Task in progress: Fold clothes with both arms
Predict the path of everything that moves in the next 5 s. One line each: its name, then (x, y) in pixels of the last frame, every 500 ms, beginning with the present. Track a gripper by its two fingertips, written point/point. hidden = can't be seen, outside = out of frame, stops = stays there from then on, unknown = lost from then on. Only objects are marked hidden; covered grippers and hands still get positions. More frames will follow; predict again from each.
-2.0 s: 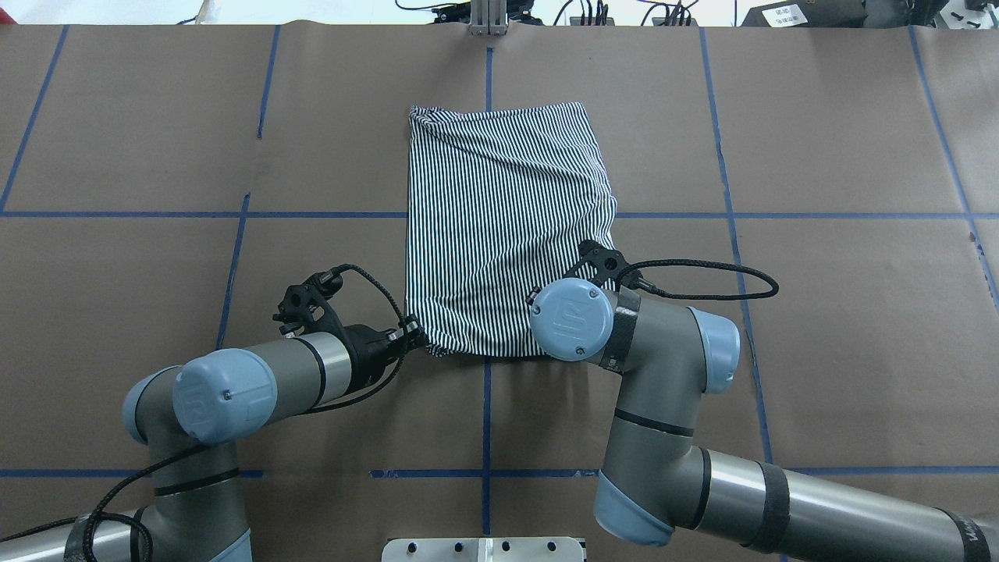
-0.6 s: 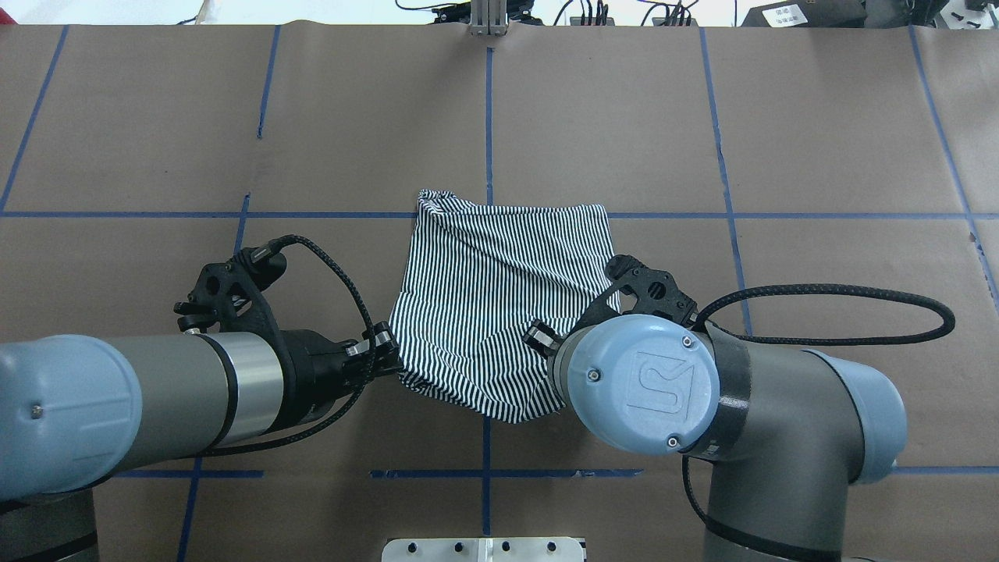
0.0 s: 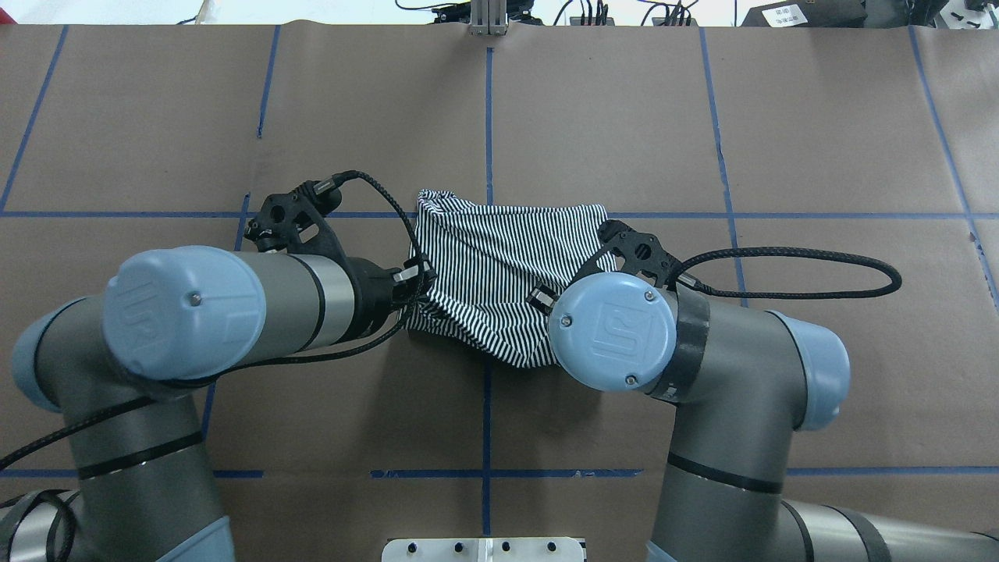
black and white striped garment: (509, 279) (506, 272) (509, 265) (514, 258) stops
robot's left gripper: (418, 295)/(419, 295) (424, 219)/(425, 219) (429, 199)/(430, 198) (429, 199)/(430, 198) (421, 190)/(422, 190) (417, 190)/(418, 190) (356, 186)/(404, 178) (331, 184)/(384, 177) stops
robot's right gripper: (571, 324)/(574, 325) (549, 272)/(551, 273) (553, 229)/(555, 230) (560, 214)/(562, 215) (561, 216)/(563, 217) (562, 217)/(565, 218) (522, 201)/(568, 219) (494, 242)/(550, 252) (515, 249)/(570, 249) (558, 202)/(611, 197) (575, 140)/(630, 135)

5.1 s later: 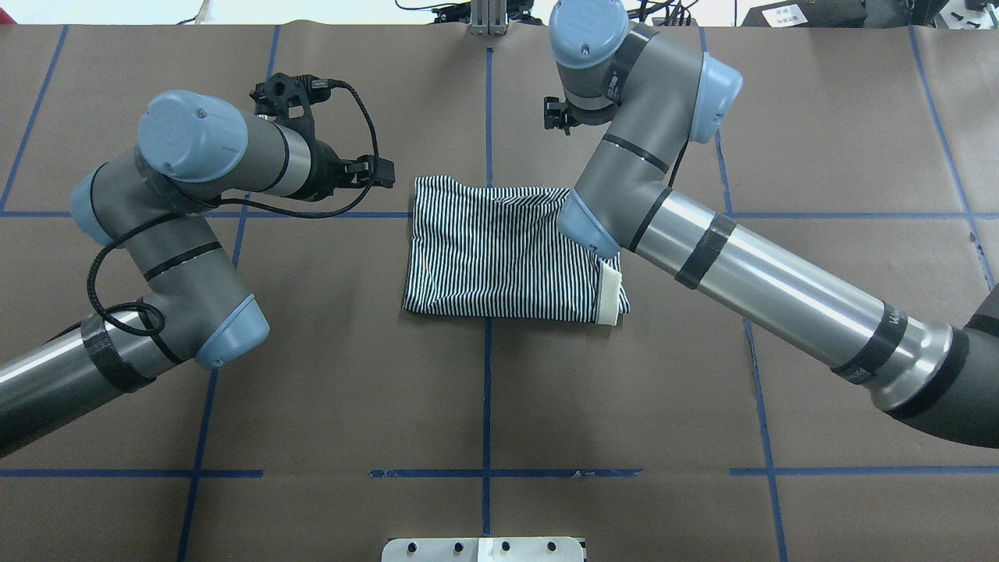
robot's left gripper: (335, 187)/(389, 181) (356, 197)/(411, 192) (381, 193)/(436, 190) (352, 191)/(405, 195) (309, 148)/(364, 160) (166, 91)/(228, 116) outside outside outside outside outside
robot's right gripper: (568, 129)/(624, 125) (569, 123)/(628, 122) (580, 126)/(639, 125) (587, 130)/(645, 129) (595, 132)/(654, 131) (695, 126)/(756, 116) (925, 142)/(985, 119) outside outside stops

